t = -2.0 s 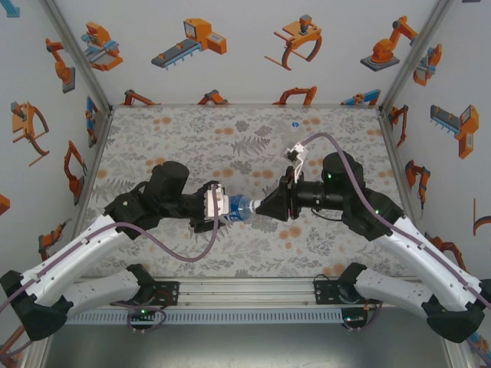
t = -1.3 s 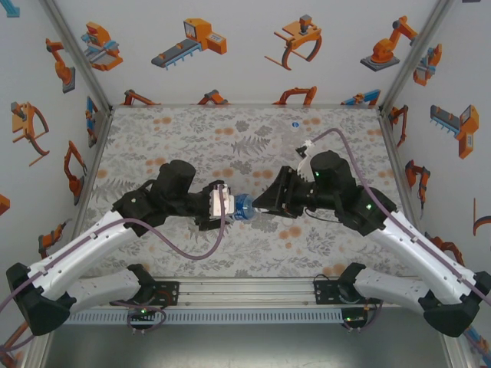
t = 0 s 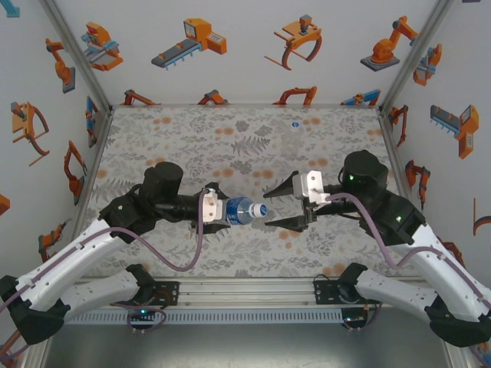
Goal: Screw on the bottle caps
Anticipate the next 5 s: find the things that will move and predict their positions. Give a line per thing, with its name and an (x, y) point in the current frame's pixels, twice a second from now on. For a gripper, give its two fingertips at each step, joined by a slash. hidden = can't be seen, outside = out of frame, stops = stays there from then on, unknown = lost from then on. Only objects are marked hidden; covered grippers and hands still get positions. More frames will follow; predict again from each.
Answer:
blue-label plastic bottle: (237, 211) (237, 211) (238, 208) (240, 201) (244, 202) (243, 205) (241, 209) (239, 211) (239, 206) (242, 205) (245, 209)
white and blue bottle cap: (260, 210) (259, 209) (259, 204) (261, 196) (266, 198) (264, 202) (262, 205) (261, 208) (260, 202) (262, 201) (265, 205)
robot's left gripper: (237, 203)/(235, 225) (237, 204)/(235, 226) (238, 201)/(238, 222) (238, 195)/(240, 215) (242, 196)/(243, 217) (239, 200)/(239, 221) (238, 205)/(237, 227) (238, 207)/(237, 228) (238, 203)/(238, 224) (239, 198)/(240, 218) (244, 203)/(243, 224)
robot's right gripper: (265, 219)/(263, 195) (260, 216)/(258, 201) (261, 194)/(265, 187) (268, 178)/(273, 183) (272, 164)/(284, 167) (260, 191)/(265, 172) (261, 218)/(259, 196) (259, 214)/(258, 200) (259, 193)/(262, 185) (269, 180)/(274, 184) (271, 164)/(281, 163)

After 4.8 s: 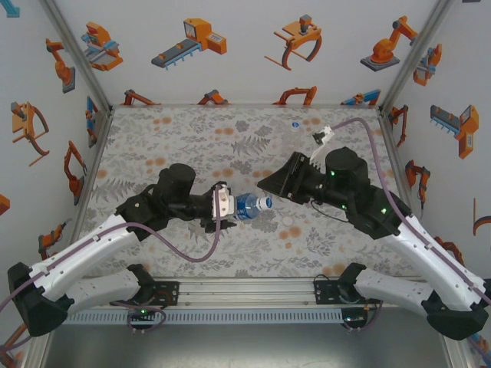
blue-label plastic bottle: (245, 207) (245, 211) (246, 212) (248, 214) (248, 213) (248, 209) (249, 199) (253, 201) (252, 206) (251, 210) (251, 213)
robot's left gripper: (243, 201)/(243, 222) (245, 205)/(243, 226) (246, 206)/(244, 227) (248, 208)/(245, 229) (248, 208)/(246, 229) (247, 203)/(246, 224) (247, 194)/(249, 214) (253, 196)/(253, 216) (253, 202)/(252, 222) (250, 206)/(248, 227) (251, 208)/(248, 228)
robot's right gripper: (268, 168)/(278, 173) (272, 184)/(280, 170) (271, 210)/(274, 189) (270, 218)/(271, 196) (266, 215)/(267, 198) (265, 195)/(269, 187) (275, 176)/(280, 180) (275, 170)/(288, 165) (270, 209)/(275, 185) (268, 217)/(268, 197) (267, 216)/(267, 200)

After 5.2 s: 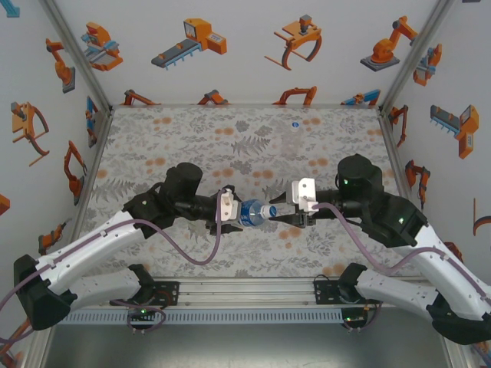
blue-label plastic bottle: (251, 213) (252, 213) (251, 201) (250, 206) (249, 211) (249, 214) (248, 213) (248, 208) (250, 205) (251, 204) (247, 210)
white and blue bottle cap: (269, 212) (270, 211) (269, 198) (267, 203) (266, 209) (266, 212) (265, 210) (264, 204) (266, 201) (267, 200) (261, 208)
robot's left gripper: (251, 208)/(248, 229) (251, 207)/(248, 228) (252, 196)/(252, 216) (254, 197)/(254, 216) (250, 205)/(247, 226) (249, 209)/(246, 229) (249, 210)/(246, 230) (252, 197)/(252, 217) (256, 194)/(256, 213) (255, 199)/(253, 220) (249, 207)/(246, 228)
robot's right gripper: (267, 217)/(266, 201) (266, 213)/(267, 200) (275, 181)/(281, 182) (273, 171)/(283, 170) (265, 209)/(268, 186) (266, 222)/(264, 203) (263, 215)/(263, 202) (270, 180)/(276, 178) (277, 171)/(284, 174) (268, 183)/(278, 170) (265, 216)/(263, 192)

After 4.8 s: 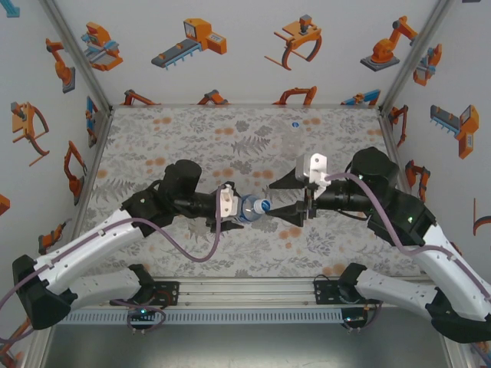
blue-label plastic bottle: (248, 209) (245, 212) (245, 214) (249, 208) (257, 197) (259, 202) (255, 213) (254, 216) (253, 210) (257, 194) (261, 193)
white and blue bottle cap: (263, 206) (259, 209) (257, 211) (263, 205) (274, 191) (275, 196) (272, 209) (271, 212) (269, 205) (271, 184) (273, 180)
robot's left gripper: (251, 204)/(249, 225) (247, 207)/(244, 229) (247, 209)/(244, 230) (248, 207)/(246, 227) (257, 193)/(259, 212) (260, 199)/(258, 219) (255, 212)/(251, 232) (255, 215)/(250, 235) (256, 211)/(252, 232) (256, 188)/(261, 206) (269, 182)/(273, 201)
robot's right gripper: (266, 204)/(268, 182) (263, 219)/(260, 197) (256, 218)/(254, 202) (258, 205)/(260, 193) (284, 173)/(290, 176) (278, 190)/(288, 175) (268, 225)/(268, 203) (268, 220)/(269, 200) (266, 209)/(268, 197) (278, 164)/(285, 165) (274, 160)/(284, 153)

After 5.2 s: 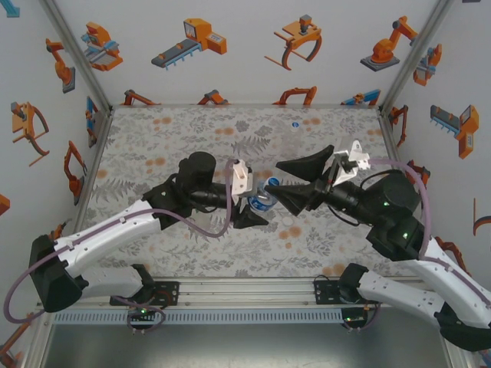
blue-label plastic bottle: (262, 197) (259, 212) (257, 219) (258, 218) (265, 201) (269, 188) (269, 186) (269, 175) (268, 160) (267, 152) (265, 144)
white and blue bottle cap: (272, 183) (267, 201) (265, 210) (266, 208) (274, 189) hidden hidden hidden hidden hidden hidden
robot's left gripper: (273, 197)/(272, 217) (273, 218)/(264, 239) (273, 220)/(263, 241) (274, 222)/(263, 243) (276, 196)/(277, 217) (273, 184)/(278, 204) (273, 182)/(280, 201) (246, 160)/(260, 187) (195, 160)/(218, 177) (180, 174)/(204, 187) (177, 176)/(201, 187)
robot's right gripper: (275, 174)/(284, 155) (265, 212)/(263, 186) (263, 213)/(261, 194) (264, 211)/(263, 196) (272, 175)/(277, 165) (279, 157)/(287, 152) (277, 156)/(285, 152) (268, 154)/(278, 150) (262, 132)/(271, 128) (256, 117)/(263, 114) (255, 120)/(263, 116)

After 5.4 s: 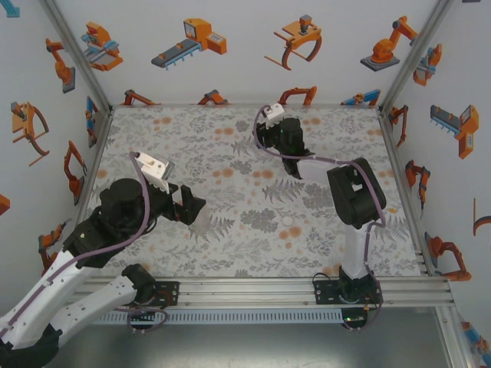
clear bottle with green-marked label: (197, 215) (197, 215) (197, 215) (197, 215) (197, 215) (202, 212) (213, 204) (236, 196) (254, 190) (255, 187) (256, 185)
robot's left gripper: (178, 176)/(202, 187) (176, 171)/(204, 183) (171, 159)/(200, 167) (153, 148)/(180, 154) (153, 157)/(180, 164) (156, 156)/(181, 165) (169, 153)/(190, 165) (218, 167)/(222, 191) (245, 184)/(242, 211) (261, 188)/(256, 211) (261, 188)/(257, 206)
robot's right gripper: (254, 123)/(266, 117) (259, 109)/(273, 101) (243, 169)/(253, 159) (211, 210)/(222, 195) (187, 205)/(200, 189) (178, 205)/(189, 192) (194, 196)/(205, 185) (238, 172)/(247, 160) (239, 185)/(242, 168) (240, 181)/(242, 164) (241, 181)/(243, 163)

